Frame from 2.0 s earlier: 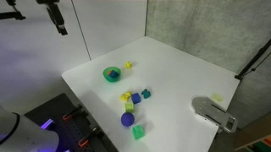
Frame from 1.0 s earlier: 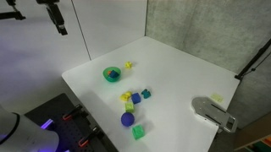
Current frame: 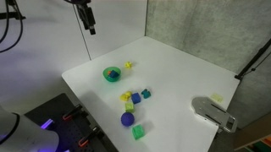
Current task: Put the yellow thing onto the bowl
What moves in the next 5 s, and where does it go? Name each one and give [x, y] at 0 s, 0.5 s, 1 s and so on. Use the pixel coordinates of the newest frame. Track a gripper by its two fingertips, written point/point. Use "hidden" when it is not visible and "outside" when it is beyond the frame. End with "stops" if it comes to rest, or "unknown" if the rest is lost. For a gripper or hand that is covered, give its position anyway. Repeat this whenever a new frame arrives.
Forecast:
gripper: [94, 35]/[89, 31] [112, 48]/[104, 41] [120, 50]/[112, 43] [121, 49]/[113, 43] [122, 55]/[115, 50] [126, 61]/[119, 56] [128, 64]/[122, 59] [130, 66]/[123, 62] [130, 65]/[124, 61] [130, 66]/[124, 62] [130, 65]/[127, 63]

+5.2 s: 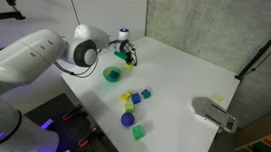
yellow spiky toy: [129, 66] [131, 66] [132, 62] [132, 59] [128, 56] [122, 55] [113, 60] [108, 67] [106, 71] stops
gripper: [129, 64]/[128, 63] [131, 64]/[130, 64] [132, 63]/[132, 62] [133, 58]/[132, 57] [130, 54]/[130, 54] [123, 53]/[122, 53] [112, 58]/[111, 57] [108, 65]/[107, 65] [106, 69]/[105, 68] [107, 70]/[105, 69] [109, 68]/[101, 64]

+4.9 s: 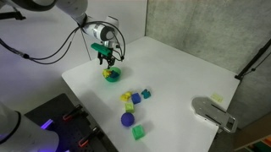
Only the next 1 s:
gripper: [108, 69]/[101, 65] [115, 64]/[107, 58] [120, 64]/[112, 58]

